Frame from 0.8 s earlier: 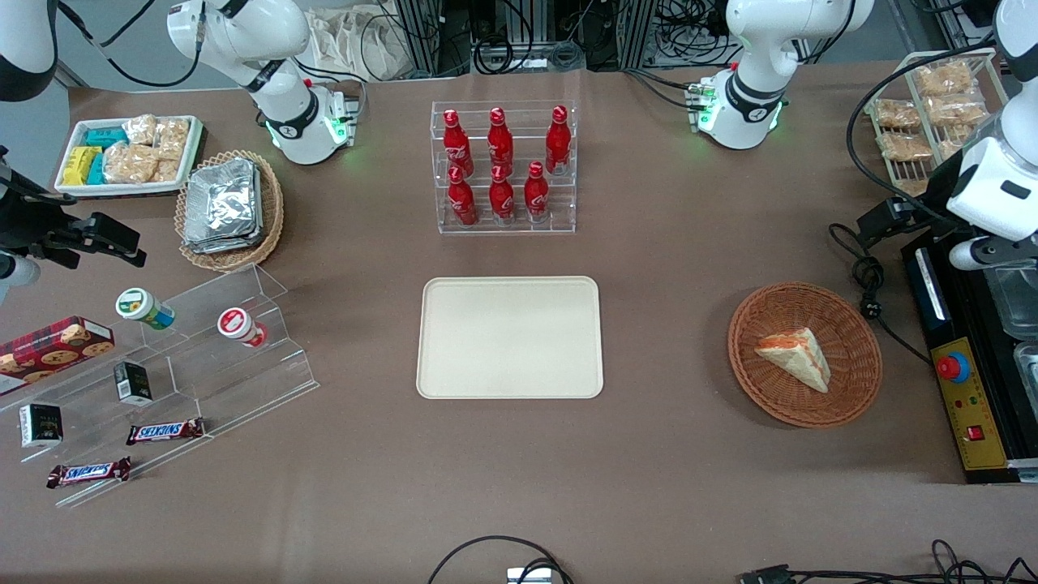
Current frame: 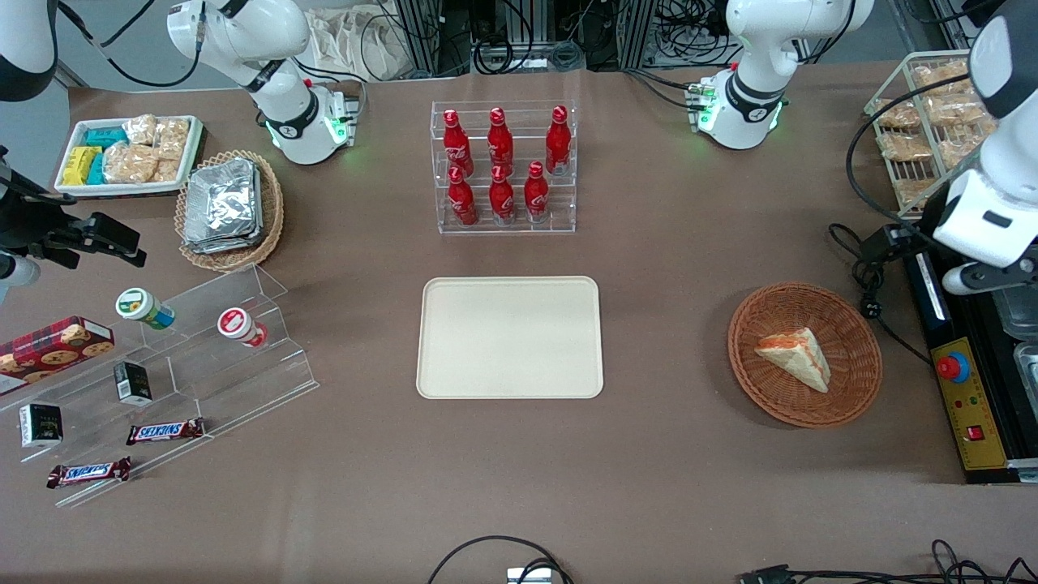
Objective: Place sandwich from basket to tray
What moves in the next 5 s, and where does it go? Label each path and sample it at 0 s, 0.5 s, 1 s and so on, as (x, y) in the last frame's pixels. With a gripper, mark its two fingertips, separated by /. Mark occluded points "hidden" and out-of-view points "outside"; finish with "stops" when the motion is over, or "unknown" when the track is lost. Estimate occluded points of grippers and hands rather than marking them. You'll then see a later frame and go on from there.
triangular sandwich: (796, 357) (796, 357) (796, 357) (796, 357) (796, 357) (796, 357) (795, 359) (794, 352) (793, 341) (784, 332) (701, 344)
gripper: (869, 267)/(937, 254) (851, 312)/(896, 277) (840, 353)/(870, 311) (824, 372)/(849, 332) (802, 373)/(824, 334) (793, 368)/(814, 330) (794, 363)/(806, 340) (812, 351)/(819, 345) (843, 332)/(852, 329) (787, 309)/(797, 309) (641, 328)/(650, 329)

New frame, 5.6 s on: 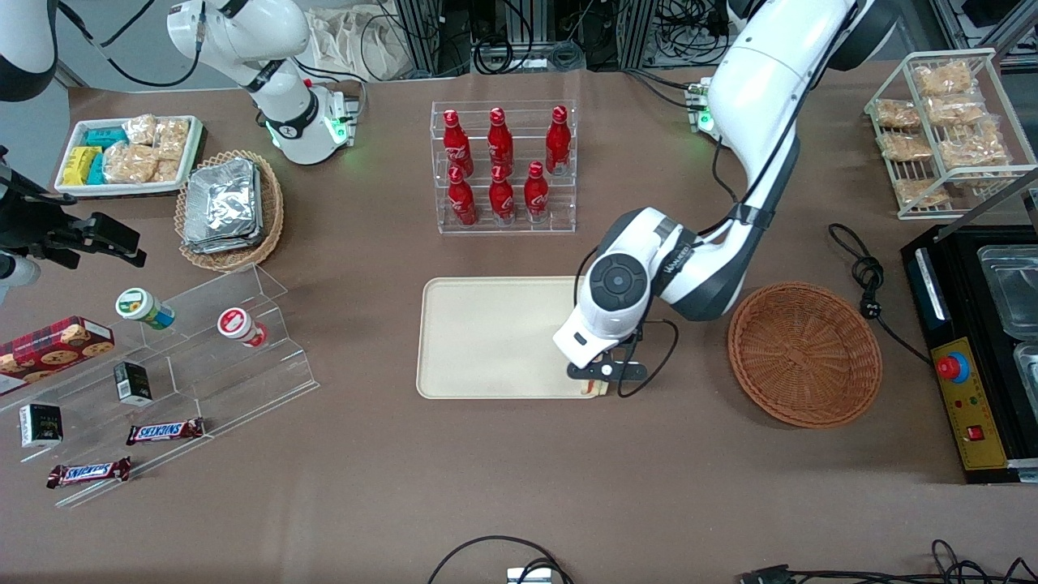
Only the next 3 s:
gripper: (596, 343)/(604, 343) (581, 341)/(588, 341) (577, 342)/(590, 342) (558, 343)/(600, 345) (570, 358)/(617, 357) (633, 372)/(685, 361) (785, 338)/(845, 326)

